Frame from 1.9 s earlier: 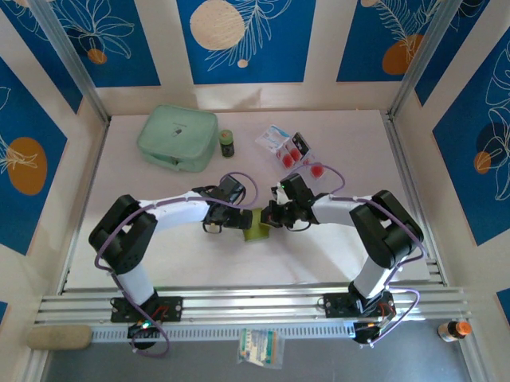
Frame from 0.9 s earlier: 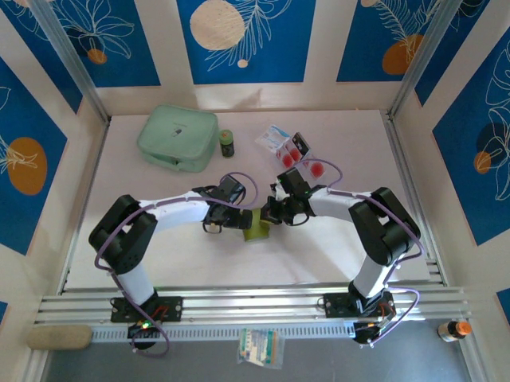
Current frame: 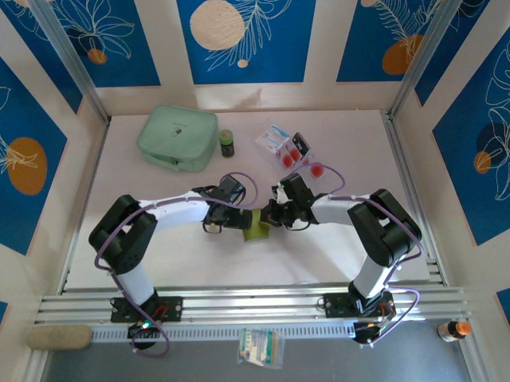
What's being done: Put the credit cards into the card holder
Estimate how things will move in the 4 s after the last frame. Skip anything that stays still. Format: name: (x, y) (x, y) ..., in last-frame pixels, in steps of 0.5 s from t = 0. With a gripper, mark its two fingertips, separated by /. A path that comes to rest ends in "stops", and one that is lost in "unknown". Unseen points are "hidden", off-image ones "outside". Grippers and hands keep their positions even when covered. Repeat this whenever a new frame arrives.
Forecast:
robot's left gripper: (218, 220)/(244, 223) (218, 220)/(244, 223) (218, 220)/(244, 223) (217, 197)/(244, 199) (177, 177)/(206, 174) (143, 184)/(173, 180) (143, 186)/(171, 185) (150, 182)/(178, 183) (151, 181)/(179, 183)
robot's right gripper: (261, 221)/(261, 221) (261, 221)/(261, 221) (261, 226)/(261, 226) (269, 203)/(283, 209) (337, 173)/(360, 189) (361, 178)/(385, 194) (341, 173)/(367, 181) (327, 180)/(352, 182) (325, 178)/(351, 179)

